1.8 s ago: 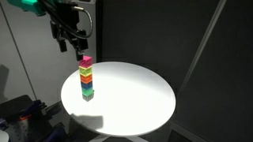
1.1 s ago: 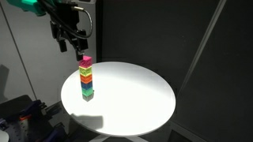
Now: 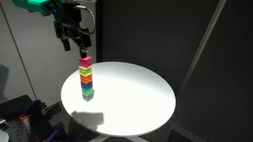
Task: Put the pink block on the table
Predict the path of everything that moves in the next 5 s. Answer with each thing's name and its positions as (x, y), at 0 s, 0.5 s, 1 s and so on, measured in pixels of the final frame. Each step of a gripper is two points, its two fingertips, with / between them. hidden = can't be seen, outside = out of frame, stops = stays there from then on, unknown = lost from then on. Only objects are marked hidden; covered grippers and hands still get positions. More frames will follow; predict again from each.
gripper: (83, 59)/(68, 52) (86, 57)/(72, 52) (86, 57)/(75, 52) (86, 55)/(77, 51) (87, 55)/(78, 51) (91, 54)/(82, 51) (91, 53)/(82, 50) (89, 54)/(80, 51) (89, 56)/(80, 52) (90, 57)/(80, 54) (91, 58)/(82, 54)

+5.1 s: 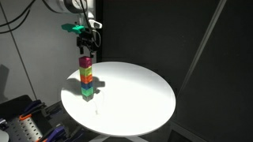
pink block: (85, 62) (85, 62) (85, 62) (85, 62) (86, 62) (86, 62) (86, 60) (88, 56) (93, 55) (98, 57) (103, 60)
gripper: (91, 58)/(82, 55) (91, 59)/(82, 55) (91, 60)/(82, 56) (91, 61)/(82, 58) (89, 63)/(82, 60) (89, 63)/(83, 61) (89, 60)/(84, 58) (91, 56)/(85, 54) (95, 55)/(90, 53) (101, 57)/(96, 54) (105, 60)/(101, 57)

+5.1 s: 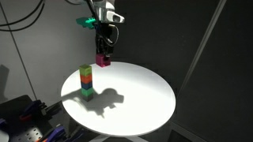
pink block: (103, 60) (109, 66) (110, 73) (109, 77) (109, 78) (109, 79) (109, 81) (108, 85) (108, 90) (107, 95) (107, 98)
gripper: (106, 61)/(101, 58) (112, 67)/(107, 64) (114, 74)/(108, 71) (113, 79)/(107, 75) (113, 79)/(107, 75) (112, 80)/(106, 76) (112, 82)/(106, 78) (112, 86)/(106, 83) (111, 91)/(105, 88) (111, 96)/(105, 92) (111, 99)/(104, 96)

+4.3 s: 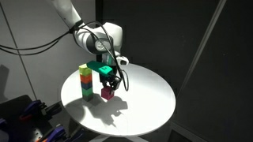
pink block: (108, 93) (107, 96) (106, 99) (106, 102) (106, 104) (108, 107) (109, 109) stops
gripper: (111, 94)/(105, 90) (111, 98)/(105, 94) (110, 101)/(104, 97) (110, 103)/(104, 99) (110, 105)/(104, 101) (112, 107)/(106, 104) (112, 110)/(107, 106) (113, 111)/(107, 106) (115, 110)/(105, 104) (115, 107)/(105, 101) (114, 103)/(104, 97)

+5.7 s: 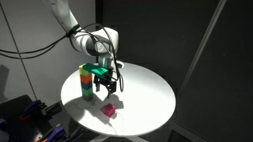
gripper: (109, 98)/(98, 92) (106, 93)/(95, 87) (104, 87)/(93, 82) (101, 82)/(90, 77) (96, 77)/(85, 71) (94, 72)/(83, 67) (92, 69)/(80, 64) (90, 64)/(77, 60) (84, 61)/(70, 56) (78, 56)/(65, 52) (76, 55)/(63, 50)

